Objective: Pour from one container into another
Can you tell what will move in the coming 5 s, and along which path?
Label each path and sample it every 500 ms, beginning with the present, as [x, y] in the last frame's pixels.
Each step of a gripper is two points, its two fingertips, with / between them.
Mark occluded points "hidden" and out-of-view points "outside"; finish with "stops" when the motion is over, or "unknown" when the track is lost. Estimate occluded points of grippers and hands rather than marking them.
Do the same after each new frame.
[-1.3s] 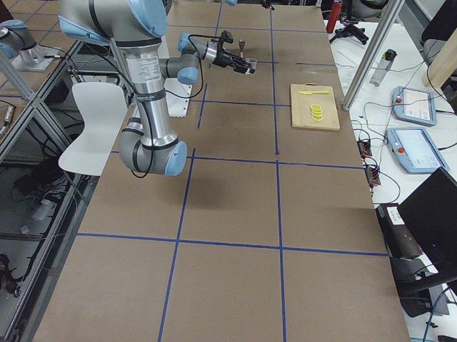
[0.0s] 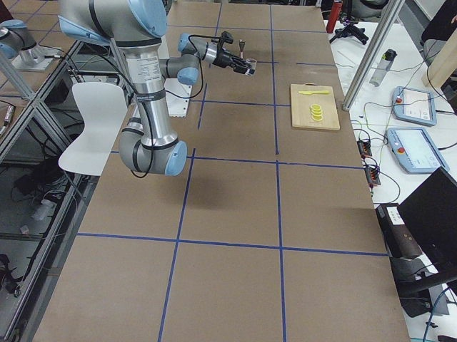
small clear glass cup: [251, 66] [250, 82] [250, 98] [249, 113] [250, 133] [250, 149] [249, 151] [247, 154] [246, 155] stops
robot's right gripper: [252, 68]/[254, 73] [252, 69]/[254, 73] [253, 80]/[255, 85] [252, 111]/[254, 116] [252, 141]/[254, 148] [252, 149]/[254, 155] [252, 152]/[253, 158] [251, 153]/[252, 160] [249, 154]/[250, 161] stops

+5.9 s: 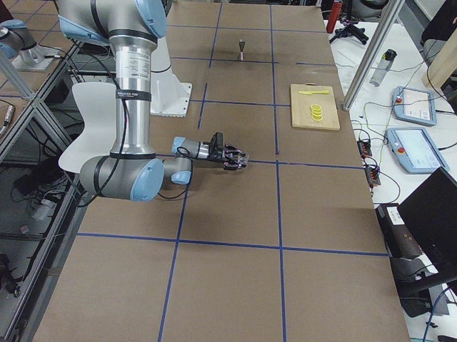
robot's right gripper: [245, 156]/[246, 166] [243, 154]/[244, 168] [244, 153]/[245, 167] [247, 146]/[247, 160] [251, 141]/[252, 154] [277, 156]/[280, 168] [298, 178]/[304, 191] [292, 198]/[305, 214] [265, 216]/[274, 239] [236, 241]/[239, 267] [236, 233]/[240, 259]

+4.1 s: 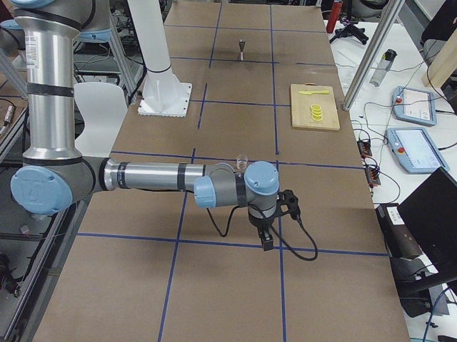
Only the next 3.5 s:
robot's right gripper: [259, 221]/[266, 245] [234, 242]/[237, 268] [236, 232]/[241, 257] [236, 230]/[241, 254] [237, 228]/[241, 253] [239, 222]/[241, 247] stops

